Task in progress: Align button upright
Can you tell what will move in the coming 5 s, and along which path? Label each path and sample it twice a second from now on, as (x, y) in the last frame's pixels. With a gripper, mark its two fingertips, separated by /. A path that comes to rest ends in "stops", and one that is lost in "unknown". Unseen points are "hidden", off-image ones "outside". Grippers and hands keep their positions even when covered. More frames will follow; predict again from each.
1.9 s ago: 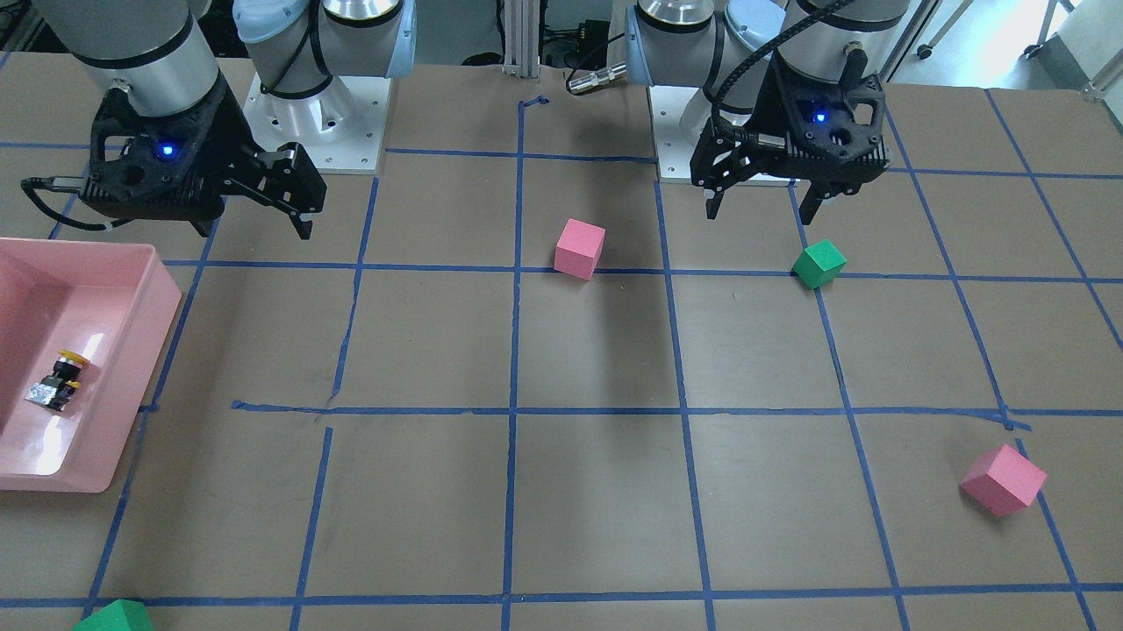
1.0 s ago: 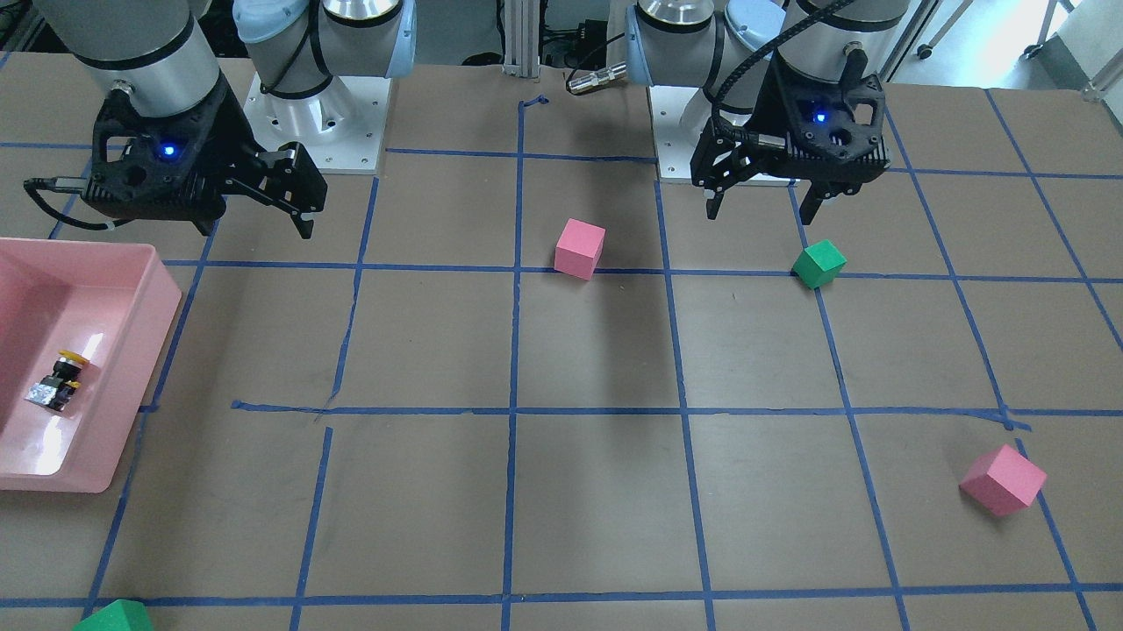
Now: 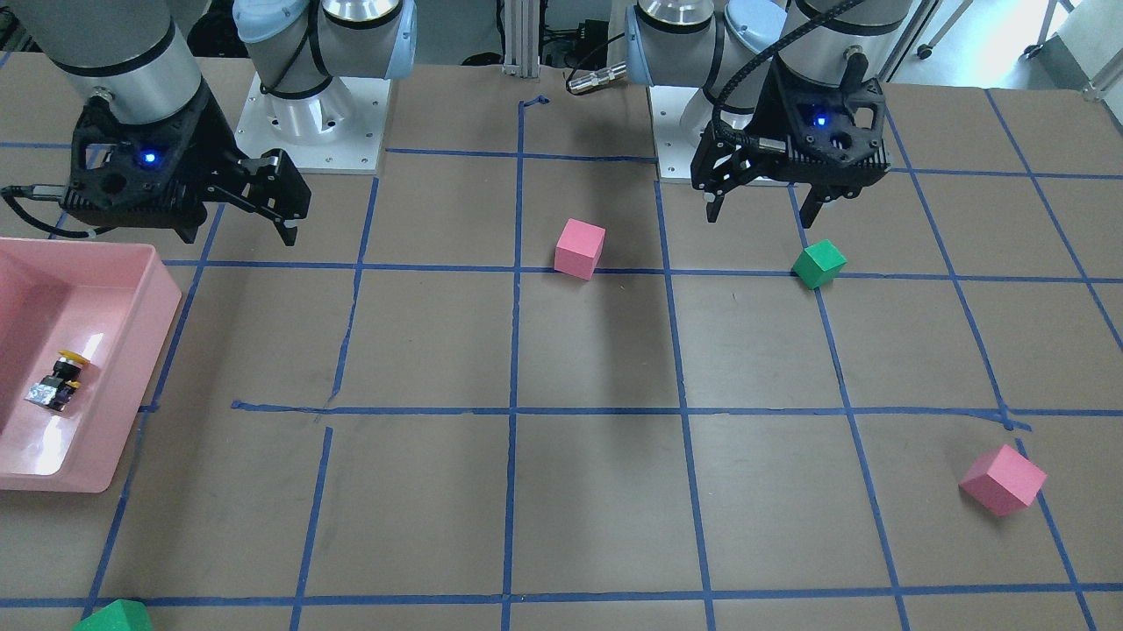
robot's right gripper: (289, 239)/(197, 237) (181, 267)/(91, 259) (68, 317)/outside (30, 340)/outside (27, 354)/outside (56, 362)/outside (76, 369)/(9, 353) (80, 379)/(12, 367) (81, 383)/(14, 372) (85, 383)/(28, 373) (74, 381)/(42, 377)

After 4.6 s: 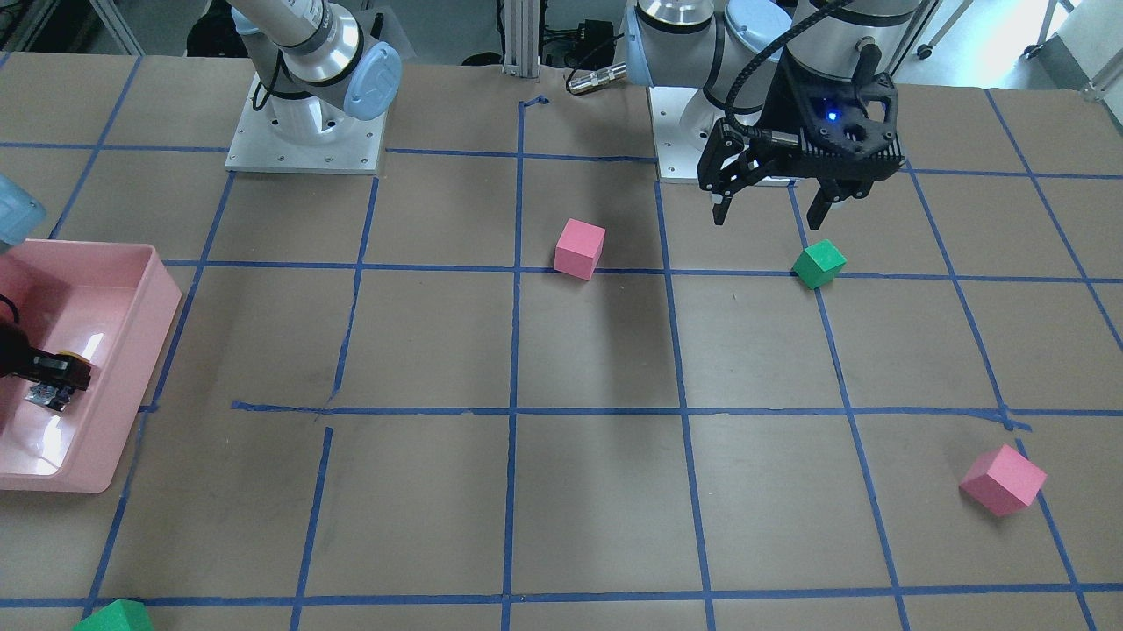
yellow-capped push button: (58, 382) (36, 374) (14, 365) (79, 379) (226, 415) (330, 440) hidden hidden (523, 454) stops
robot's left gripper: (814, 218)/(722, 218) (814, 218)/(722, 218) (814, 218)/(722, 218) (814, 218)/(722, 218) (814, 218)/(722, 218) (814, 218)/(722, 218) (814, 219)/(723, 219) (815, 219)/(723, 219) (814, 219)/(723, 219) (812, 227)/(721, 227) (803, 240)/(713, 240)
robot's right gripper: (85, 383)/(31, 374) (70, 381)/(38, 377) (19, 378)/outside (17, 368)/outside (174, 386)/(133, 385) (393, 438)/(357, 435) (511, 446)/(478, 448) (535, 444)/(504, 449) (541, 443)/(507, 449) (550, 428)/(495, 443) (479, 388)/(409, 413)

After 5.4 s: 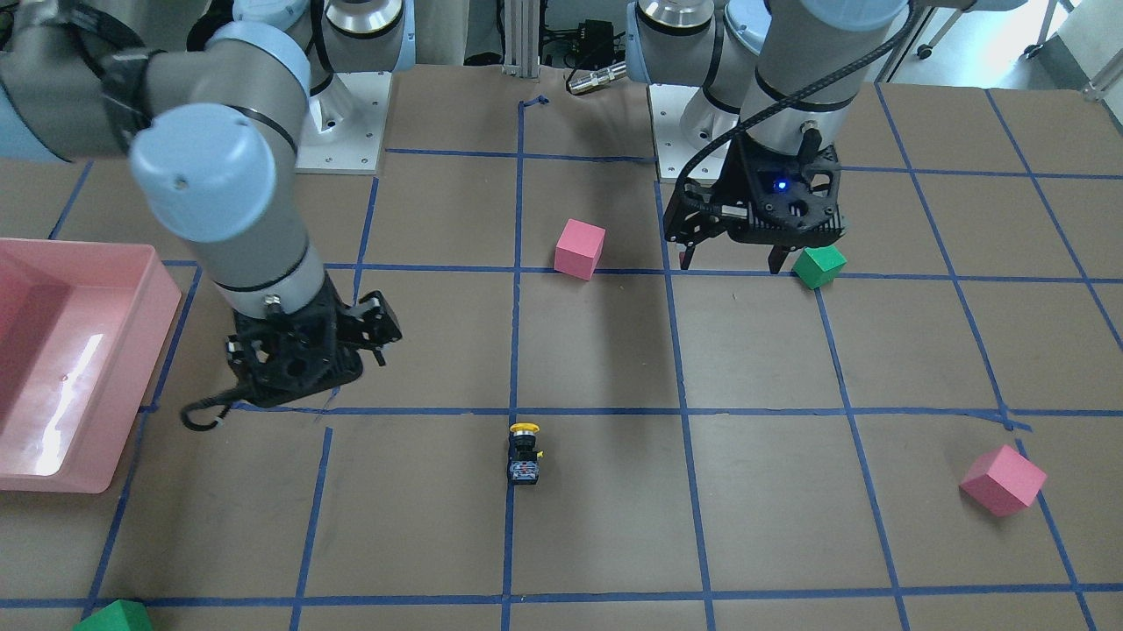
yellow-capped push button: (523, 454) (523, 454) (523, 454) (523, 454) (523, 454) (523, 454) (523, 454) (524, 454) (531, 461) (539, 399) (530, 390)
robot's left gripper: (756, 270)/(672, 272) (677, 311)/(602, 318) (624, 345)/(554, 356) (588, 382)/(520, 391) (572, 406)/(508, 410) (560, 414)/(498, 415) (546, 423)/(504, 423) (537, 426)/(509, 425) (558, 433)/(527, 433) (553, 374)/(522, 380) (517, 335)/(494, 352)
robot's right gripper: (350, 339)/(267, 364) (294, 281)/(202, 298) (301, 261)/(207, 278) (326, 252)/(234, 268) (326, 252)/(235, 267) (320, 253)/(228, 267) (304, 253)/(211, 264) stops

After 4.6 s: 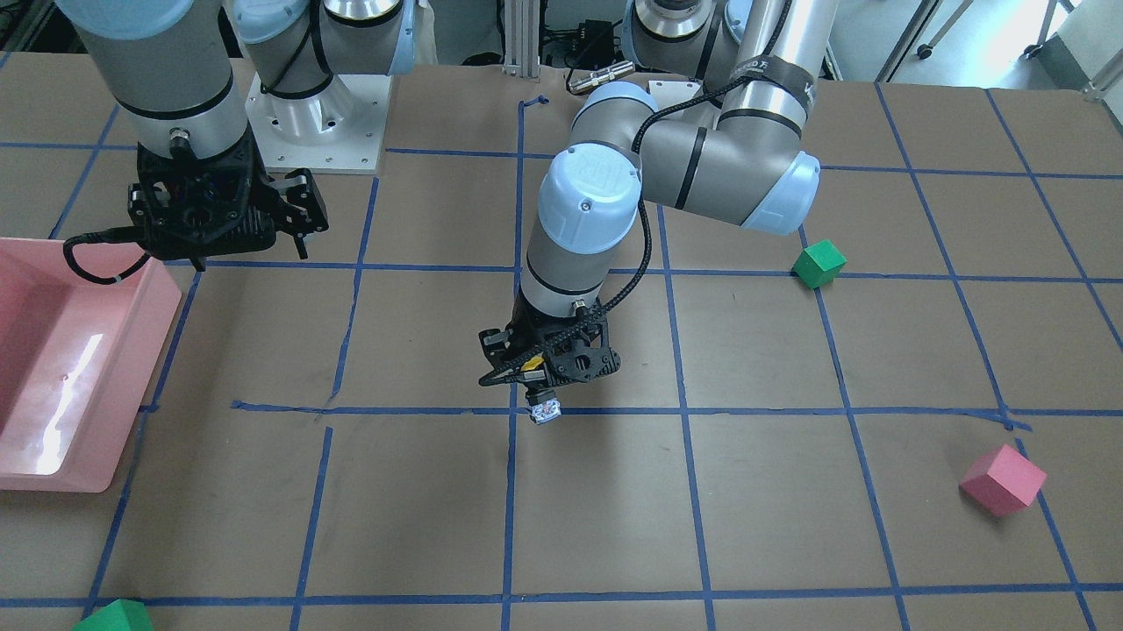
yellow-capped push button: (540, 391) (529, 390) (517, 389) stops
robot's left gripper: (548, 366)/(518, 373) (514, 336)/(492, 355) (518, 357)/(501, 378) (510, 363)/(492, 384) (512, 358)/(495, 378) (522, 349)/(490, 385) (592, 368)/(546, 412) (717, 328)/(646, 349) (788, 243)/(698, 248) (791, 213)/(699, 216) (800, 206)/(706, 209)
robot's right gripper: (301, 253)/(207, 264) (300, 253)/(207, 263) (301, 252)/(207, 263) (300, 252)/(207, 263) (300, 253)/(207, 263) (301, 253)/(207, 263) (307, 258)/(214, 269) (324, 261)/(234, 269) (323, 255)/(232, 262) (337, 250)/(247, 260) (337, 244)/(247, 254)

